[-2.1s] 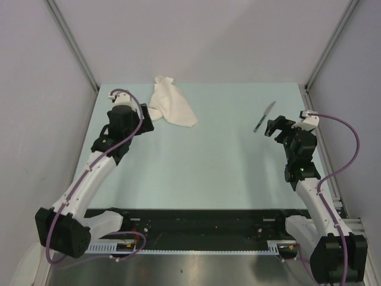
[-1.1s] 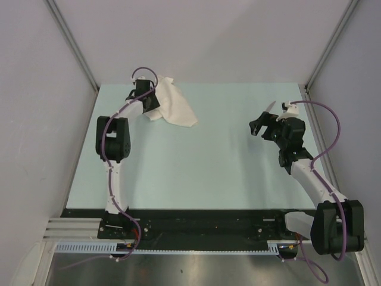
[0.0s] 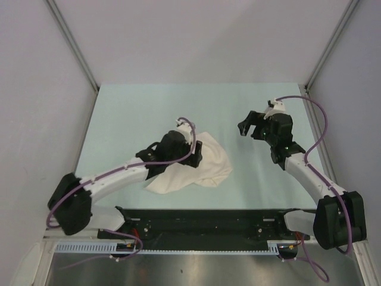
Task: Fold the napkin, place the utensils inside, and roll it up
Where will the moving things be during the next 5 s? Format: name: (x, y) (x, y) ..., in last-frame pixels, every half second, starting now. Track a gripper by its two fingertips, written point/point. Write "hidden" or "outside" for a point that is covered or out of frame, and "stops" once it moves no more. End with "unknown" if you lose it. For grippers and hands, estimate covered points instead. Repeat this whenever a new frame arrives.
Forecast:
white cloth napkin: (193, 166) (193, 166) (193, 166) (193, 166) (193, 164) (184, 132) (171, 123) (168, 146) stops
robot's left gripper: (184, 151)/(201, 158) (149, 170)/(166, 166) (141, 183)/(157, 177) (147, 189)/(157, 185) (152, 185)/(152, 185) (118, 112)/(118, 112) (104, 104)/(104, 104) (122, 146)/(122, 146) (125, 150)/(125, 150) stops
robot's right gripper: (239, 125)/(256, 127) (198, 134)/(215, 130) (187, 145)/(203, 140) (186, 131)/(202, 126) (198, 129)/(199, 129) (209, 85)/(209, 85) (225, 95)/(228, 94) (217, 141)/(230, 138) (188, 153)/(199, 150) (183, 164)/(191, 163) (183, 165)/(185, 165)

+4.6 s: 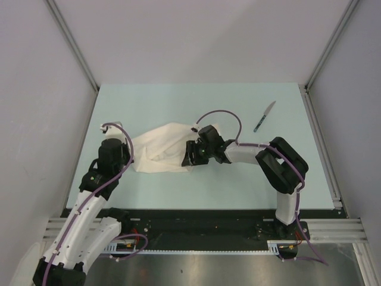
white cloth napkin: (169, 148) (169, 148) (151, 128) (131, 128) (152, 136) (173, 137) stops
robot's left gripper: (125, 150)/(125, 150) (125, 150)/(125, 150) (99, 124)/(99, 124) outside (72, 75)/(72, 75) (100, 89)/(117, 89) (95, 84)/(118, 79) (146, 132)/(165, 129) (153, 142)/(169, 136) (150, 141)/(167, 135) (143, 136)/(162, 133)
robot's right gripper: (182, 165)/(190, 164) (185, 166)/(185, 166) (197, 119)/(197, 119) (230, 84)/(230, 84) (213, 54)/(213, 54) (190, 73)/(205, 69) (206, 76)/(223, 72) (226, 135)/(242, 137) (224, 145)/(237, 149) (227, 148)/(229, 149) (236, 133)/(249, 135)

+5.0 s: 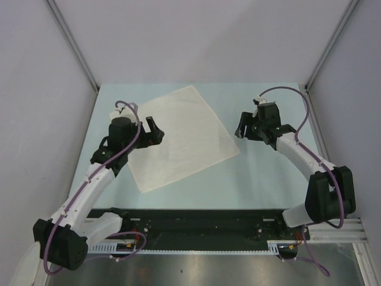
white cloth napkin: (172, 139) (172, 139) (172, 139) (172, 139) (173, 139) (179, 139) (195, 141) (186, 139) (181, 139) (177, 138) (175, 137)
robot's left gripper: (144, 136)/(163, 133) (140, 130)/(160, 129) (137, 130)/(157, 128) (136, 130)/(156, 129) (135, 130)/(156, 129) (135, 129)/(155, 129) (134, 130)/(155, 129) (122, 129)/(143, 126) (115, 130)/(136, 125) stops
robot's right gripper: (236, 134)/(248, 135) (235, 153)/(245, 155) (232, 148)/(240, 150) (232, 148)/(238, 148) (236, 148)/(236, 148) (255, 152)/(255, 152) (266, 142)/(266, 142) (197, 119)/(197, 119) (159, 125)/(159, 125) (146, 122)/(146, 122) (140, 122)/(140, 122)

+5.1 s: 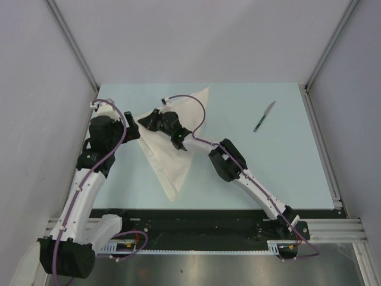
robot's left gripper: (115, 131)/(136, 126) (115, 131)/(136, 126) (115, 131)/(136, 126) (115, 131)/(136, 126) (115, 131)/(136, 126) (115, 131)/(135, 125) (126, 132)/(142, 125) (124, 132)/(140, 125) (127, 129)/(142, 121) (125, 124)/(140, 115) (124, 121)/(138, 112)
robot's right gripper: (140, 121)/(140, 121) (137, 120)/(137, 120) (133, 117)/(133, 117) (135, 118)/(135, 118) (131, 118)/(141, 119) (164, 99)/(172, 100) (198, 95)/(205, 98) (200, 99)/(207, 103) (200, 96)/(205, 100) (202, 98)/(205, 101) (202, 100)/(202, 101)

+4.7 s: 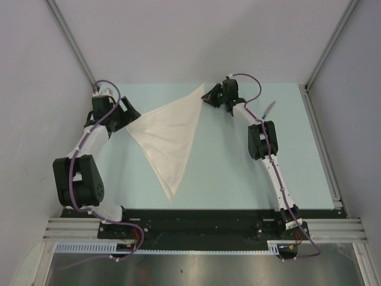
white cloth napkin: (170, 136) (170, 136) (184, 136) (192, 136) stops
robot's left gripper: (125, 124)/(139, 115) (124, 121)/(138, 111) (129, 123)/(142, 114) (145, 116)/(158, 110) (151, 113)/(159, 110) (157, 112)/(164, 110) (160, 113)/(165, 112) (162, 113)/(162, 113) (164, 112)/(164, 112) (165, 104)/(165, 104) (165, 100)/(165, 100)
robot's right gripper: (202, 99)/(204, 101) (203, 101)/(203, 101) (227, 110)/(227, 110) (238, 112)/(243, 117) (232, 113)/(238, 118) (231, 120)/(238, 124) (231, 120)/(237, 124) (230, 120)/(236, 125) (228, 122)/(235, 126) (226, 124)/(232, 128) (225, 124)/(231, 129)

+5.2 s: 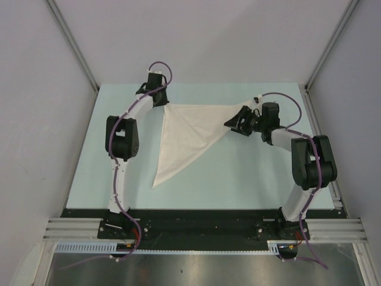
robot's left gripper: (165, 103)/(165, 103) (155, 105)/(169, 103) (153, 114)/(170, 108) (172, 141)/(186, 136) (171, 145)/(185, 139) (170, 147)/(184, 141) (169, 148)/(183, 142) (166, 153)/(181, 147) (164, 157)/(179, 151) (163, 158)/(178, 152) (162, 162)/(177, 156)
robot's right gripper: (224, 124)/(231, 128) (227, 115)/(235, 118) (241, 100)/(251, 103) (238, 93)/(249, 93) (239, 102)/(248, 101) (238, 106)/(250, 102) (237, 102)/(249, 96) (234, 97)/(243, 91) (236, 107)/(243, 102) (239, 108)/(244, 104) (243, 107)/(243, 106)

